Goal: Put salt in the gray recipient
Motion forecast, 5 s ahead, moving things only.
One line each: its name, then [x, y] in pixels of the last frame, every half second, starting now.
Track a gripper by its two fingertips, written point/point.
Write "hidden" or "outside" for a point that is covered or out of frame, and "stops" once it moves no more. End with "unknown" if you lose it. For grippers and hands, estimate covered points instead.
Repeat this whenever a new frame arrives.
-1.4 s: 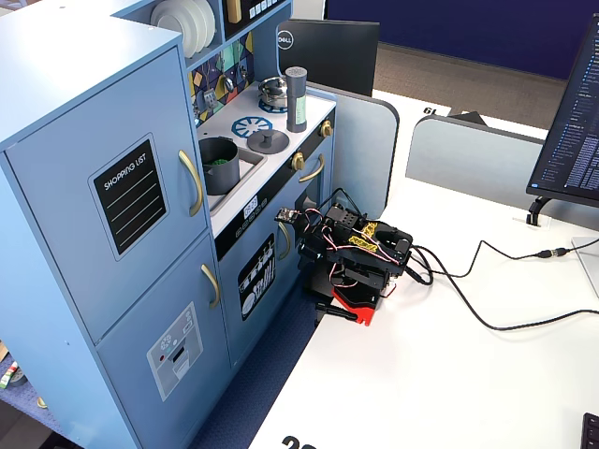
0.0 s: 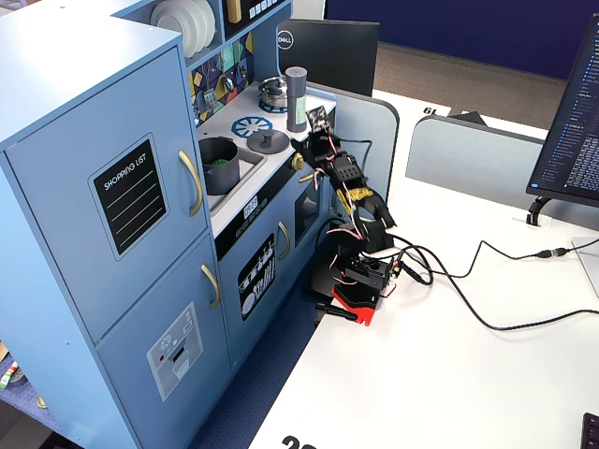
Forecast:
gray salt shaker: [296, 99] [296, 99] [296, 99] [292, 98] [271, 89] [235, 99] [211, 124] [205, 130] [211, 131] [235, 113] [259, 95]
black robot gripper: [291, 140]/[305, 142] [278, 122]/[303, 121] [272, 107]/[302, 104] [272, 96]/[296, 93] [258, 82]/[276, 88] [223, 84]/[233, 107] [200, 103]/[205, 136] [195, 110]/[199, 144] [202, 112]/[205, 143] [224, 100]/[233, 119] [246, 88]/[261, 94]

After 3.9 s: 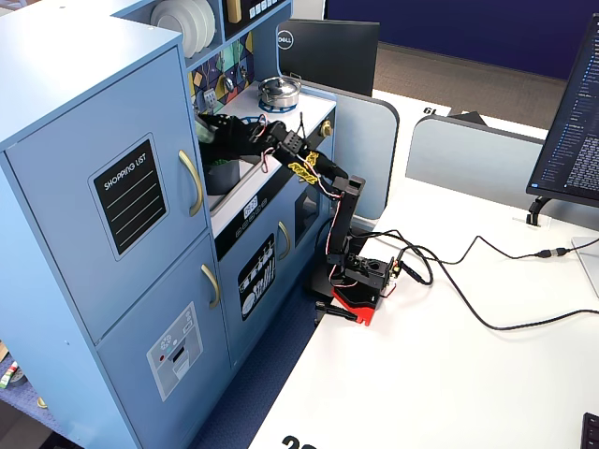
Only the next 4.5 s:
gray salt shaker: [206, 135] [230, 117] [254, 99] [278, 80] [295, 88] [296, 96] stops
black robot gripper: [197, 114]/[199, 148] [219, 102]/[227, 123] [241, 90]/[255, 99] [263, 79]/[284, 75] [279, 83]/[299, 81] [280, 90]/[301, 89] [282, 95]/[302, 94] [292, 112]/[308, 110] [296, 183]/[306, 183] [299, 267]/[301, 269]

